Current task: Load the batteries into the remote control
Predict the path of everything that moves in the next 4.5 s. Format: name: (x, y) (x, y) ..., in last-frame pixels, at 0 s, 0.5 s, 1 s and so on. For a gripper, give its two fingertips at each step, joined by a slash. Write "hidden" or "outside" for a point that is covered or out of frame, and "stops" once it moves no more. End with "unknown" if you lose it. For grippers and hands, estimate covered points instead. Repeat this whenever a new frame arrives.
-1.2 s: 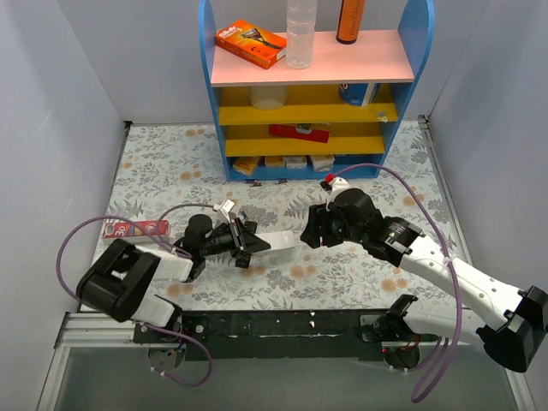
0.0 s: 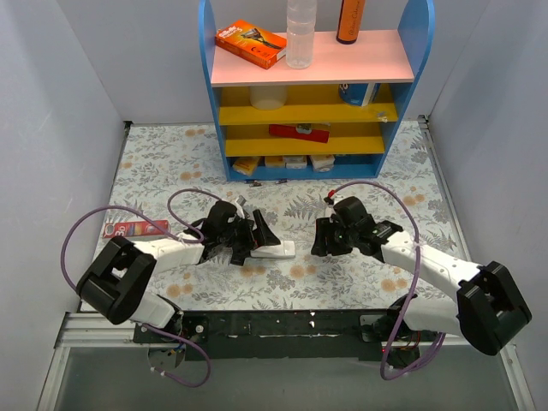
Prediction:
white remote control: (273, 249) (283, 250) stops
robot's left gripper: (259, 252)/(280, 242) (271, 256)/(294, 249) (262, 254)/(290, 251) (259, 252)/(284, 251) (266, 249)/(285, 249) (268, 250)/(283, 249) (265, 249)/(283, 247) (241, 227)/(270, 222) (165, 194)/(192, 181) (129, 200)/(155, 184)
robot's right gripper: (312, 251)/(325, 249) (309, 249)/(322, 248) (310, 249)/(323, 248) (309, 250)/(318, 249) (309, 251)/(312, 251) (308, 252)/(309, 252) (304, 252)/(307, 252) (309, 215)/(329, 212) (372, 189)/(405, 191) (401, 188)/(436, 193)

